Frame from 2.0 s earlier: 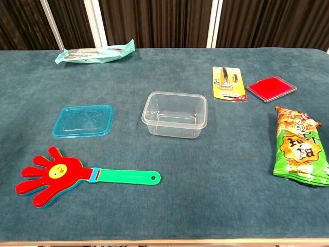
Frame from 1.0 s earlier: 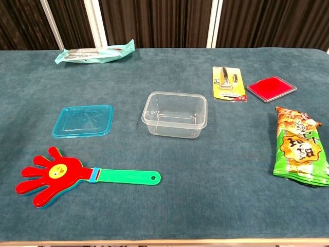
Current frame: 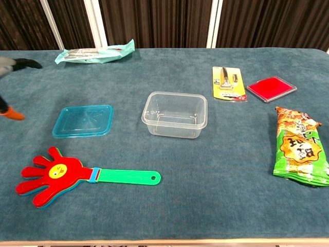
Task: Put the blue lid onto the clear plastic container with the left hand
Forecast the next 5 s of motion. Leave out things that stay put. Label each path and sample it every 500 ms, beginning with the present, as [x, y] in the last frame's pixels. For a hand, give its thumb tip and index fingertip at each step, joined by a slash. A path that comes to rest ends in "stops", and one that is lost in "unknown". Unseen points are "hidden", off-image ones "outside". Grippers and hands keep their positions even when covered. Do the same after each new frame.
blue plastic lid: [83, 121] [83, 121] [83, 121] [83, 121] [83, 120] [84, 120] [84, 120] [84, 119] [82, 114] [93, 91] [130, 84]
left robot hand: [24, 118]/[41, 67] [56, 127]/[73, 80] [63, 136]/[79, 93] [69, 139]/[84, 98] [72, 140]/[87, 102] [72, 140]/[86, 103] [73, 141]/[87, 103] [73, 140]/[88, 103] [71, 134]/[85, 98] [82, 111]/[95, 74] [117, 104]/[133, 65]

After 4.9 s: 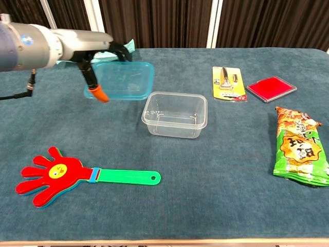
blue plastic lid: [120, 81] [170, 95] [170, 100] [170, 103] [171, 105] stops
left robot hand: [107, 101]/[123, 62] [157, 116]/[170, 77] [158, 121]/[171, 82] [159, 123]/[171, 85] [161, 125]/[172, 87] [164, 127]/[175, 89] [164, 127]/[175, 89] [164, 129]/[175, 91] [164, 129]/[173, 92] [164, 130]/[174, 92] [162, 129]/[174, 89]

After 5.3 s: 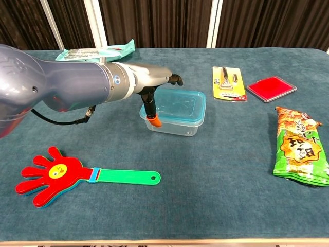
left robot hand: [160, 126]/[174, 85] [164, 121]/[184, 75] [170, 71]/[172, 67] [172, 74]/[166, 70] [186, 88]/[178, 85] [199, 91]/[193, 89] [198, 94]/[192, 91] [195, 95]/[190, 93] [196, 98]/[190, 96] stops

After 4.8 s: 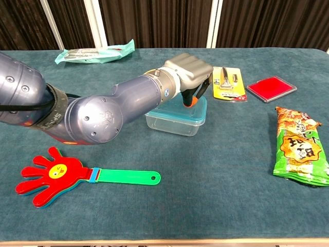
blue plastic lid: [175, 106] [175, 107] [174, 107] [173, 107] [173, 107] [174, 109] [176, 113] [177, 115] [175, 113] [172, 108] [172, 108]
left robot hand: [197, 99]/[191, 97] [196, 101]/[189, 99] [196, 99]/[189, 96] [195, 95]/[188, 92] [189, 110]/[183, 106] [193, 115]/[185, 111] [195, 120]/[186, 116] [195, 122]/[187, 118] [194, 119]/[186, 115] [172, 94]/[161, 89] [91, 33]/[61, 22]

